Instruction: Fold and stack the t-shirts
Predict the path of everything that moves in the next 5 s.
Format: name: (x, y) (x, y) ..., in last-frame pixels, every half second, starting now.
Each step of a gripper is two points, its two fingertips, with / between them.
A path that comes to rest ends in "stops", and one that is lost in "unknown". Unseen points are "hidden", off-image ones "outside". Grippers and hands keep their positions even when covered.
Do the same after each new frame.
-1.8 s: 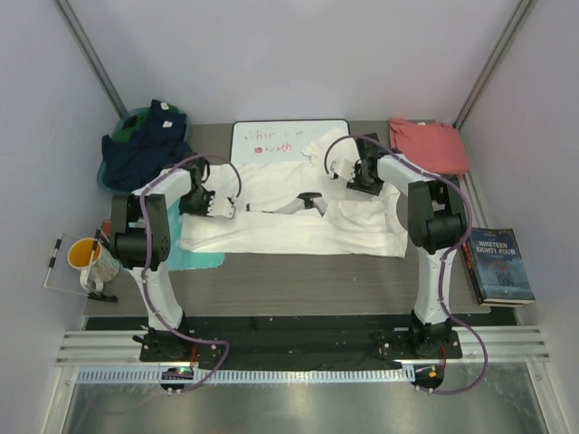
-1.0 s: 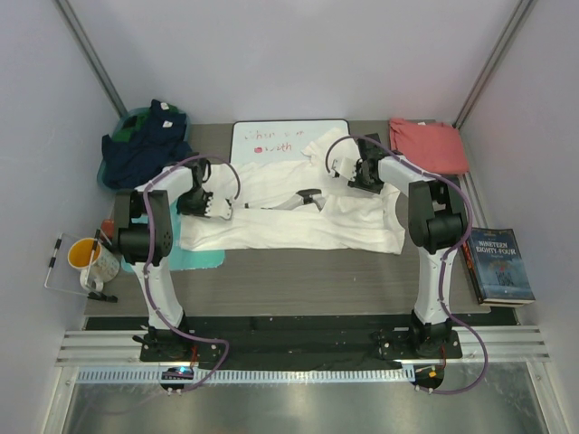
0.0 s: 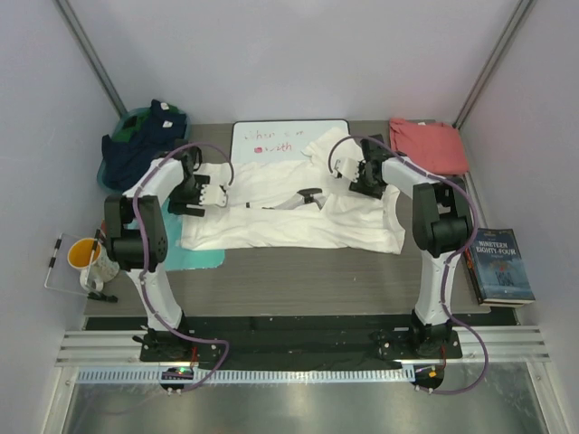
robot's left gripper: (183, 193)/(179, 214) (196, 235)/(196, 235) (202, 239)/(202, 240) (207, 236)/(202, 249) (203, 240)/(198, 258) (196, 247)/(193, 265) (202, 242)/(198, 262) (205, 231)/(203, 249) (205, 236)/(203, 246) (204, 243)/(204, 244) (197, 262)/(197, 263)
robot's right gripper: (375, 195)/(379, 183) (382, 210)/(382, 210) (384, 230)/(384, 230) (383, 230)/(385, 215) (378, 249)/(379, 230) (378, 259)/(379, 240) (380, 260)/(381, 241) (384, 270)/(383, 251) (381, 264)/(381, 246) (379, 250)/(378, 243) (389, 256)/(389, 256)

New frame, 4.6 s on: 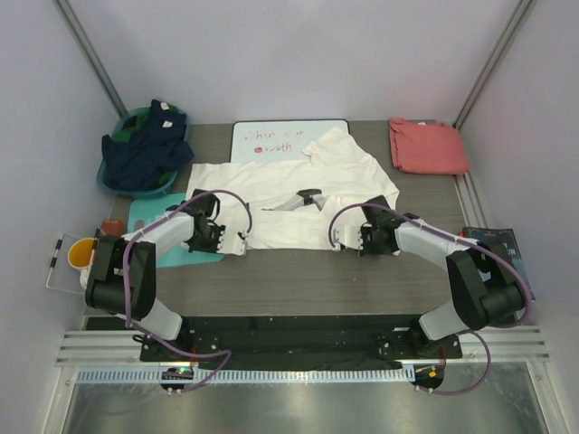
white t-shirt: (297, 202) (298, 214) (299, 225) (300, 237) stops
robot's left gripper: (203, 246)/(203, 247) (196, 268)/(196, 269) (195, 270)/(181, 295) (192, 198)/(195, 225) (187, 169)/(196, 193) (187, 179)/(194, 202) (188, 181)/(194, 200) (190, 196)/(190, 196) (189, 187)/(193, 200) (191, 182)/(195, 191) (193, 190)/(195, 198)
robot's right gripper: (379, 246)/(379, 246) (393, 263)/(393, 263) (405, 293)/(398, 273) (359, 197)/(368, 181) (356, 146)/(370, 140) (347, 155)/(360, 150) (345, 156)/(357, 150) stops

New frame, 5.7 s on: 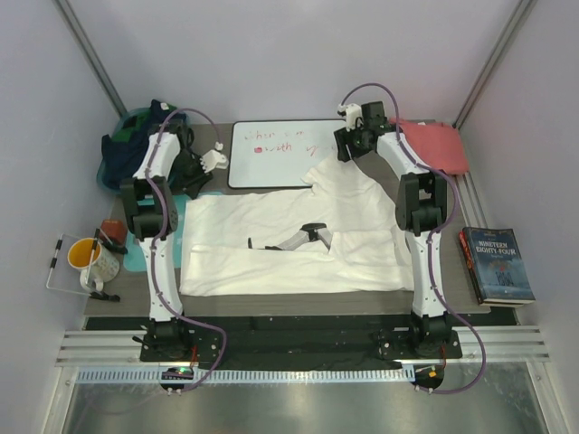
robot's left gripper: (194, 192)/(197, 199) (195, 189)/(197, 195) (196, 193)/(200, 202) (196, 195)/(200, 204) (199, 204)/(199, 206) (199, 206)/(199, 206) (200, 185)/(200, 185) (200, 185)/(200, 186) (199, 185)/(200, 185) (203, 187)/(203, 187) (195, 190)/(195, 190)
robot's right gripper: (338, 159)/(351, 152) (337, 159)/(350, 152) (337, 159)/(350, 152) (336, 160)/(350, 152) (337, 160)/(350, 152) (336, 160)/(349, 152) (335, 160)/(348, 152) (334, 159)/(349, 152) (336, 156)/(342, 153) (341, 153)/(341, 153) (362, 139)/(362, 139)

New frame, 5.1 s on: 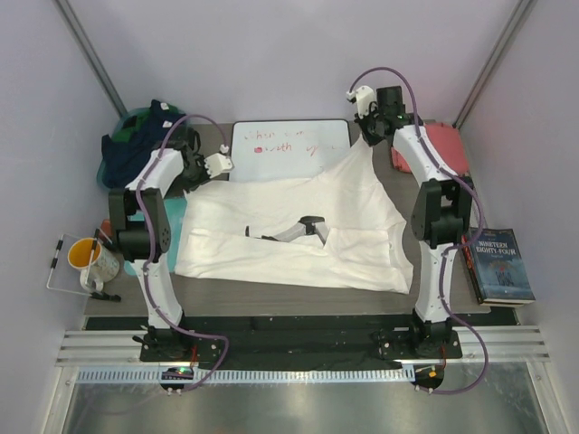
white t-shirt: (299, 228) (298, 231) (295, 239) (295, 252) stops
robot's left gripper: (195, 189)/(195, 190) (190, 186)/(190, 187) (184, 200)/(185, 200) (185, 222)/(185, 222) (185, 236)/(185, 237) (184, 243)/(183, 246) (184, 232)/(182, 243) (190, 217)/(189, 228) (196, 212)/(195, 223) stops
robot's right gripper: (363, 138)/(363, 138) (374, 160)/(374, 160) (384, 189)/(384, 189) (387, 228)/(387, 228) (377, 251)/(377, 251) (374, 267)/(374, 267) (384, 282)/(380, 269) (356, 254)/(356, 244) (341, 239)/(341, 231) (341, 246)/(341, 237) (337, 239)/(337, 239)

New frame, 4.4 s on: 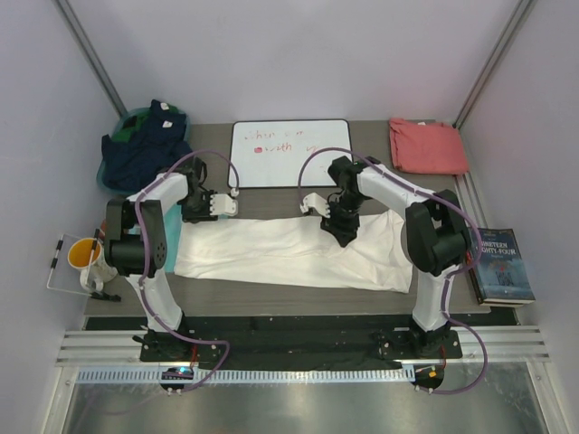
white t-shirt: (295, 252) (295, 252) (295, 252) (295, 252) (295, 252) (296, 252) (296, 252) (296, 249) (299, 229) (299, 212) (297, 203)
robot's right gripper: (341, 246)/(341, 237) (337, 239)/(337, 239) (339, 237)/(339, 237) (341, 230)/(341, 230) (341, 254)/(341, 254) (335, 261)/(335, 261) (351, 241)/(351, 241) (367, 236)/(367, 236) (360, 187)/(360, 187) (354, 157)/(354, 157) (328, 149)/(328, 149)

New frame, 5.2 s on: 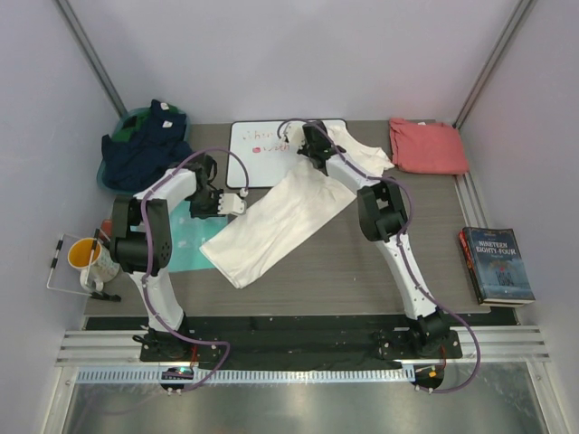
white t-shirt: (296, 200) (292, 199) (291, 199) (291, 199) (291, 199) (294, 201) (314, 218) (319, 226) stops
robot's left gripper: (205, 215)/(205, 219) (204, 216)/(204, 219) (196, 192)/(199, 198) (188, 184)/(188, 184) (178, 180)/(178, 181) (179, 190)/(180, 190) (191, 200)/(191, 201) (223, 235)/(223, 251) (260, 268)/(250, 294) (274, 287)/(258, 311) (279, 297)/(262, 319)
robot's right gripper: (320, 148)/(320, 148) (308, 139)/(308, 139) (295, 129)/(306, 116) (277, 197)/(277, 197) (257, 241)/(257, 241) (266, 252)/(266, 252) (307, 277)/(307, 277) (325, 287)/(318, 259) (348, 307)/(335, 277) (342, 310)/(326, 287) (355, 327)/(335, 306)

